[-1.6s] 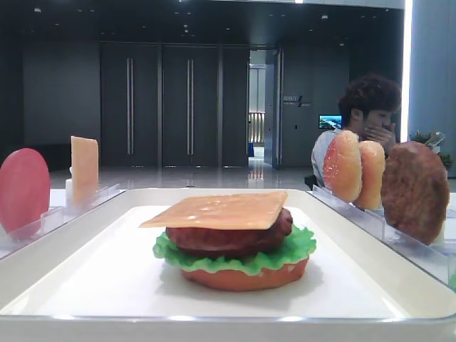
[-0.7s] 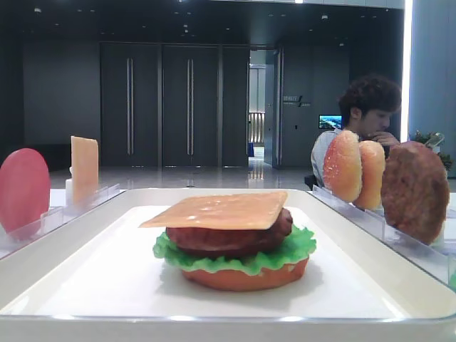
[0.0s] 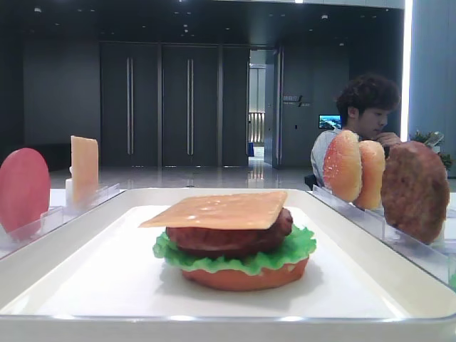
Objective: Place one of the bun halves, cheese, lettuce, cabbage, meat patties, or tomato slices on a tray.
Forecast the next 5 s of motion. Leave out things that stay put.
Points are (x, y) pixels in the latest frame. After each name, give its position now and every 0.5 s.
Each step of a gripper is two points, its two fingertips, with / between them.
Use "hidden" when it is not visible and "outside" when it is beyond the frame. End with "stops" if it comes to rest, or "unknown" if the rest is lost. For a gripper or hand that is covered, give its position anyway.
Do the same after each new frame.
robot's right gripper: outside outside outside outside outside (452, 36)/outside (387, 32)/(424, 35) (322, 41)/(356, 48) (310, 73)/(342, 78) (304, 100)/(335, 103) (313, 127)/(343, 127)

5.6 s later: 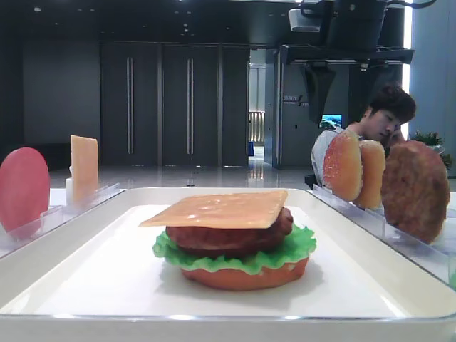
sesame top bun: (343, 166) (343, 166) (343, 166) (344, 166) (344, 166) (341, 164) (342, 162) (343, 159) (338, 142) (327, 102) (318, 58)
robot's right gripper: (319, 127)/(348, 127) (316, 136)/(346, 136) (317, 146)/(346, 145) (325, 147)/(351, 145) (344, 154)/(371, 152) (320, 149)/(347, 149) (327, 149)/(341, 149) (333, 147)/(344, 147) (325, 132)/(336, 134) (309, 80)/(320, 84) (294, 8)/(305, 15)

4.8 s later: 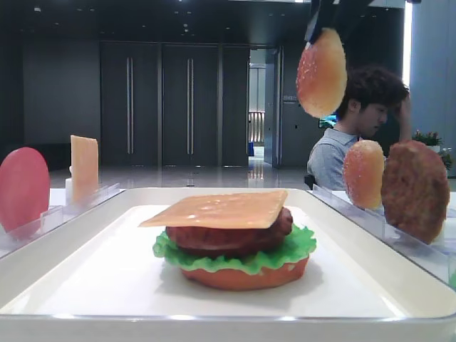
sesame top bun: (322, 73) (312, 37) (295, 38) (173, 28) (162, 56) (162, 109) (201, 113) (198, 140) (203, 154) (215, 153) (216, 153)
robot's right gripper: (308, 47)/(319, 51) outside outside outside outside/(183, 4) (157, 51)/(170, 69) (205, 53)/(216, 68) (201, 78)/(210, 94) (210, 102)/(219, 117) (221, 103)/(230, 117) (221, 103)/(230, 118)

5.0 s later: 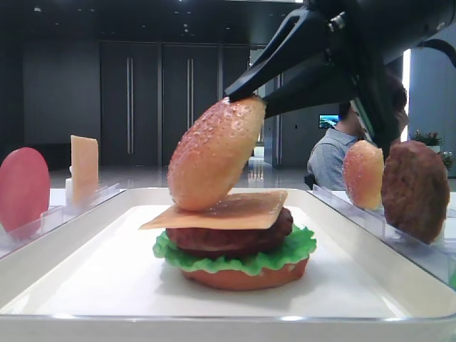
sesame top bun: (216, 153) (214, 154) (204, 165) (208, 169) (212, 173) (220, 181) (224, 186) (227, 190) stops
robot's right gripper: (221, 103)/(230, 118) (220, 102)/(228, 117) (213, 117)/(222, 132) (212, 114)/(225, 137) (212, 117)/(240, 161) (228, 136)/(260, 175) (234, 142)/(273, 185) (241, 144)/(282, 186) (270, 97)/(313, 135) (332, 69)/(378, 92) (417, 50)/outside

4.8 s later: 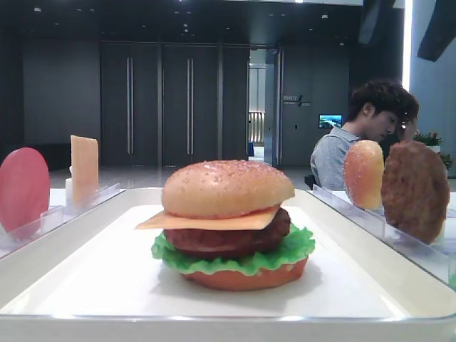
robot's right gripper: (371, 52)/(417, 64) outside outside outside outside outside outside outside outside outside outside

